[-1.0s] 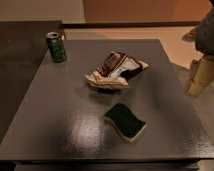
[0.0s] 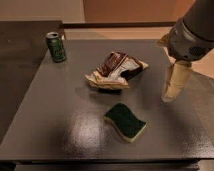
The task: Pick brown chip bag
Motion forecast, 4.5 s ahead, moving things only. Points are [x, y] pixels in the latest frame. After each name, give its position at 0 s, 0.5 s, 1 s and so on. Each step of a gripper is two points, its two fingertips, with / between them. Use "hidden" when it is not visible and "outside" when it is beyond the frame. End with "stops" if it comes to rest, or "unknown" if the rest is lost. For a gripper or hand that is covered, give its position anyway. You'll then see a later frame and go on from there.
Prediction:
brown chip bag: [115, 71] [115, 71] [115, 71] [115, 71] [113, 71] [111, 69] [112, 71] [112, 71] [110, 64] [106, 55]
robot gripper: [167, 100]/[157, 43] [154, 101]/[139, 49] [140, 103]/[122, 55] [133, 101]/[114, 58] [125, 98]/[108, 61] [114, 88]/[105, 66] [110, 80]/[106, 68] [106, 72]/[106, 65] [102, 61]/[102, 56] [101, 49]/[100, 44]

